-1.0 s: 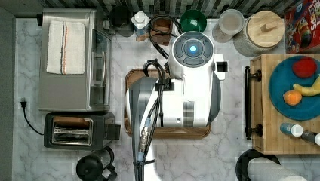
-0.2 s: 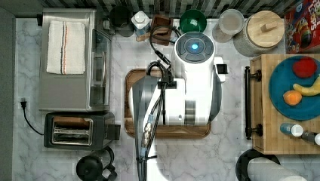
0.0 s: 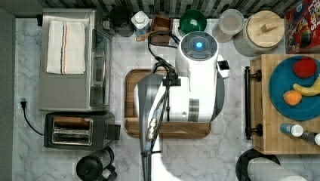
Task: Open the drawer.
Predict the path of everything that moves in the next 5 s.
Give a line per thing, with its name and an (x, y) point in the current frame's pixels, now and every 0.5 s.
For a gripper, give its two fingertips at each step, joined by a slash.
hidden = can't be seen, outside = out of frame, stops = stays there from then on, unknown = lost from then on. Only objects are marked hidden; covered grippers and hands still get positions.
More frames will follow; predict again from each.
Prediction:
gripper: (200, 97)/(178, 84) (221, 88)/(197, 84) (246, 93)/(222, 91) (253, 97)/(229, 96) (256, 91)/(233, 93) (258, 93)/(236, 95) (257, 94)/(235, 96) (252, 99)/(232, 100) (252, 104)/(231, 103) (252, 95)/(230, 94) (246, 92)/(225, 91)

